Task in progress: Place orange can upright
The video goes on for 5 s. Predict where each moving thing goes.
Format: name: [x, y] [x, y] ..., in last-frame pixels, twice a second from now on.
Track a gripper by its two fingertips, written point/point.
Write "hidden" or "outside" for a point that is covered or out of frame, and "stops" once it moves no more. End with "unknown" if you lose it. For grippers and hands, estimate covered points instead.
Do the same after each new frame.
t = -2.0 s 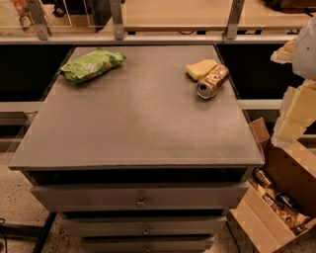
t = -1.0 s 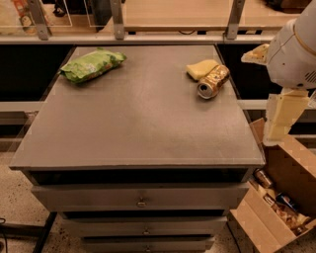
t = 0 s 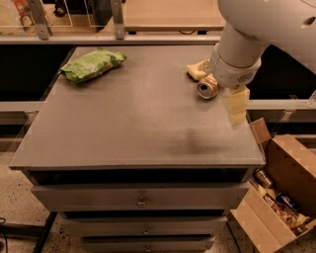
orange soda can: [213, 82] [213, 82] [213, 82] [213, 82] [213, 82] [213, 82] [213, 82] [210, 83] [207, 83] [205, 84] [202, 84]
robot gripper: [198, 68]/[236, 126] [193, 61]/[233, 116] [190, 53]/[233, 102] [195, 48]/[238, 96] [199, 48]/[240, 96] [201, 54]/[238, 98] [200, 64]/[232, 102] [199, 73]/[219, 98] [197, 76]/[213, 97] [195, 76]/[210, 98] [194, 76]/[208, 99]

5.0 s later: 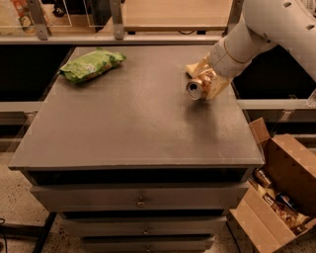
orange soda can: [202, 84] [213, 85] [228, 89] [225, 89] [222, 88] [212, 88] [202, 87] [203, 89] [207, 95] [211, 101] [213, 106]
robot gripper: [194, 76]/[208, 99] [204, 74]/[218, 101] [218, 75]/[231, 107] [214, 74]/[227, 107] [210, 73]/[224, 107] [204, 71]/[211, 105] [198, 69]/[198, 103] [200, 72]/[199, 104] [206, 80]/[202, 107] [211, 87]/[206, 112] [213, 93]/[207, 115]

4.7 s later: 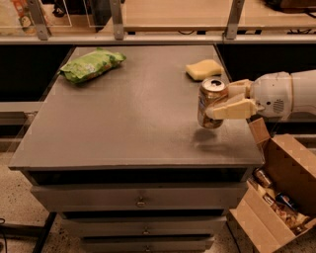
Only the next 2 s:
orange soda can: [213, 103] [213, 107] [213, 110] stops
robot gripper: [212, 90]/[207, 113] [213, 94]/[208, 116] [214, 98]/[208, 118] [218, 97]/[211, 124] [229, 88]/[221, 138]

